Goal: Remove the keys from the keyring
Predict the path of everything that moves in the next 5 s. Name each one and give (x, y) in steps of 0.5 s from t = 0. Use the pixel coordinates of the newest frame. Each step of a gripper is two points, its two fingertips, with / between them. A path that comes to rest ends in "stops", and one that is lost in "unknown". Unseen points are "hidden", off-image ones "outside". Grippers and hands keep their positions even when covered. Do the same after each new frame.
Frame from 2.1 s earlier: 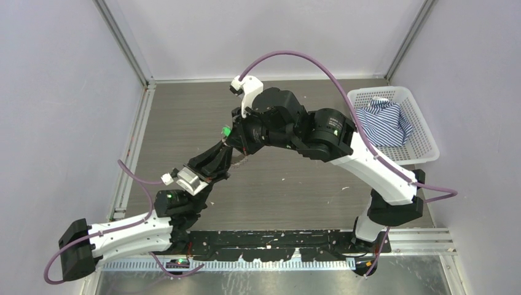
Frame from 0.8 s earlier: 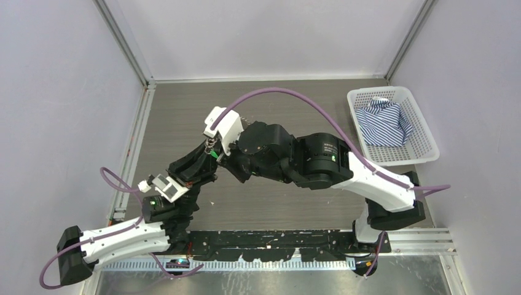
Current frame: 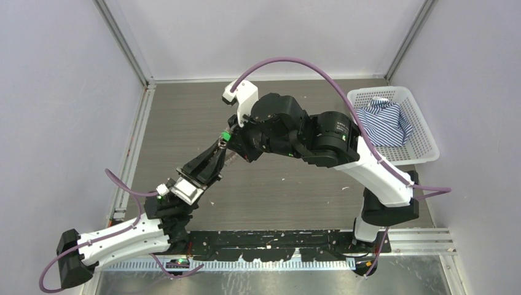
large metal keyring with small loops: (233, 147) (235, 150) (239, 163) (242, 159) (246, 156) (244, 152) (241, 150) (236, 156) (239, 165) (242, 177) (246, 185)
green key: (225, 136) (229, 131) (243, 149) (244, 147) (246, 144) (244, 143) (243, 146) (240, 151) (236, 149) (240, 162) (243, 172)
robot's left gripper: (225, 138)/(228, 140) (234, 136)/(236, 139) (244, 147)/(246, 150) (244, 152)/(246, 155) (244, 151)/(245, 155) (240, 147)/(242, 150) (238, 144)/(240, 148) (244, 147)/(246, 150) (246, 149)/(254, 162) (237, 157)/(245, 177) (246, 166)/(251, 188)
robot's right gripper: (230, 143)/(231, 142) (233, 139)/(234, 139) (251, 156)/(251, 154) (252, 148)/(253, 147) (251, 148)/(251, 147) (249, 147)/(250, 146) (247, 150)/(248, 149) (243, 159)/(243, 157) (238, 157)/(238, 155) (242, 166)/(243, 165) (249, 183)/(249, 182)

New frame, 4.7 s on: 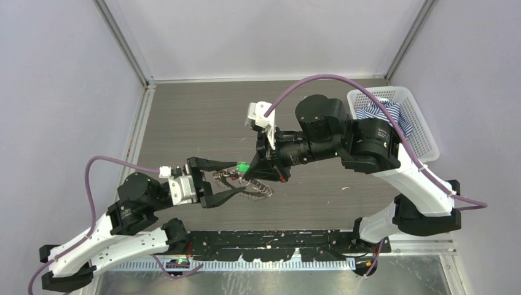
large metal keyring with small loops: (243, 183) (248, 188) (252, 193) (249, 194) (250, 192) (250, 188) (249, 184) (249, 180) (249, 175) (249, 169) (248, 163)
green key: (242, 168) (244, 175) (245, 177) (246, 176) (246, 174) (247, 172) (247, 170) (248, 167) (250, 163) (251, 158) (253, 152)
robot's left gripper: (242, 164)/(248, 186) (246, 166)/(251, 186) (250, 165)/(255, 183) (250, 164)/(254, 185) (252, 164)/(257, 185) (253, 163)/(259, 182) (253, 163)/(258, 180) (256, 167)/(257, 171) (252, 163)/(254, 168) (248, 157)/(251, 161) (247, 151)/(250, 155)
robot's right gripper: (245, 175)/(246, 174) (249, 184)/(250, 183) (249, 185)/(249, 184) (250, 182)/(250, 181) (250, 181)/(250, 180) (250, 179)/(251, 178) (251, 179)/(251, 178) (252, 179)/(252, 177) (252, 167)/(252, 166) (255, 158)/(256, 157) (255, 157)/(256, 156)

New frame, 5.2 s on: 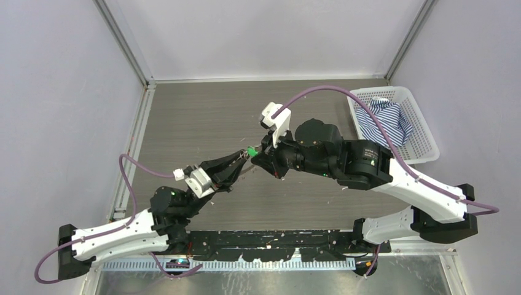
green key: (252, 152) (248, 154) (244, 157) (241, 160) (240, 160) (240, 156) (242, 155) (245, 156) (247, 156) hidden hidden
robot's left gripper: (246, 150)/(249, 153) (243, 150)/(246, 153) (240, 151)/(242, 154) (238, 150)/(240, 152) (237, 151)/(239, 154) (235, 154)/(238, 157) (234, 153)/(237, 156) (235, 155)/(238, 159) (232, 153)/(235, 156) (235, 145)/(238, 148) (238, 144)/(241, 147)
robot's right gripper: (254, 158)/(254, 157) (250, 162)/(251, 161) (246, 166)/(246, 165) (241, 169)/(242, 168) (242, 170)/(242, 168) (242, 161)/(242, 160) (247, 162)/(248, 161) (250, 159)/(250, 158) (251, 163)/(252, 162) stops

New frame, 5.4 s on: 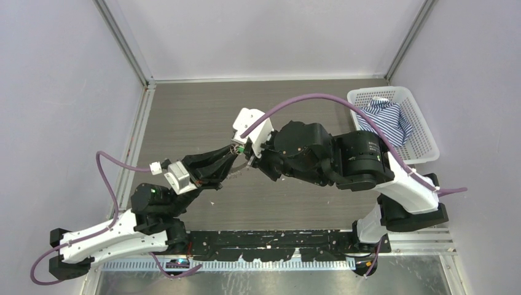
large metal keyring with small loops: (240, 161) (241, 161) (243, 161) (246, 164) (252, 170) (265, 165) (266, 178) (259, 158) (260, 156) (260, 167) (260, 171)
green key: (240, 150) (245, 150) (245, 149) (247, 147) (250, 145) hidden hidden (263, 136) (265, 144) (265, 153) (264, 159)
red key: hidden hidden hidden hidden hidden hidden hidden (255, 155) (266, 156) (267, 167) (261, 171)
robot's left gripper: (237, 144)/(240, 148) (239, 146)/(242, 149) (242, 151)/(245, 155) (245, 153)/(248, 156) (244, 151)/(258, 172) (233, 144)/(246, 157) (225, 148)/(242, 158) (230, 152)/(247, 161) (235, 159)/(249, 169) (245, 159)/(257, 169) (247, 158)/(258, 169)
robot's right gripper: (248, 156)/(249, 155) (249, 158)/(250, 157) (250, 152)/(250, 151) (254, 155)/(255, 154) (255, 149)/(256, 147) (260, 147)/(261, 146) (268, 182)/(269, 182) (266, 141)/(266, 141) (270, 152)/(271, 151) (271, 163)/(272, 162) (272, 168)/(273, 167)

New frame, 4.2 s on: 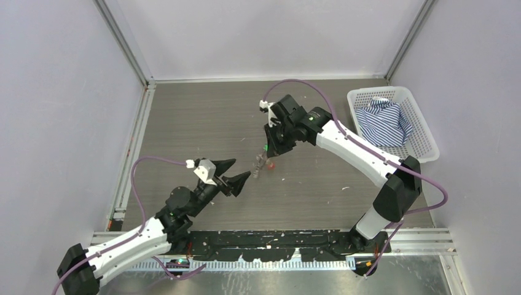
large metal keyring with small loops: (260, 164) (260, 168) (260, 173) (262, 176) (264, 178) (266, 178) (267, 177) (265, 174) stops
green key: (265, 148) (264, 155) (263, 161) stops
red key: (270, 165) (265, 168) (260, 172) (259, 173) (260, 172) (260, 175) hidden hidden (258, 174) stops
robot's left gripper: (236, 160)/(250, 171) (247, 159)/(259, 169) (245, 156)/(256, 168) (249, 158)/(261, 172) (252, 163)/(259, 172) (257, 164)/(262, 170) (259, 164)/(264, 169) (259, 162)/(263, 166) stops
robot's right gripper: (270, 157)/(270, 156) (272, 164)/(272, 164) (271, 169)/(271, 168) (269, 171)/(270, 171) stops

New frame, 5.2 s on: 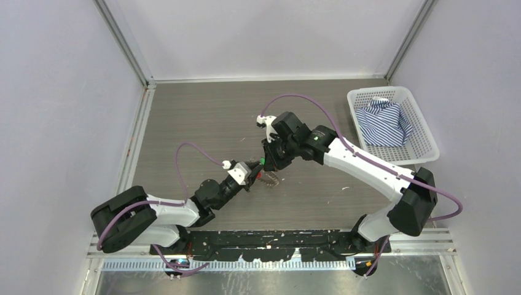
large metal keyring with small loops: (264, 174) (269, 176) (272, 175) (274, 172) (271, 173) (266, 171) stops

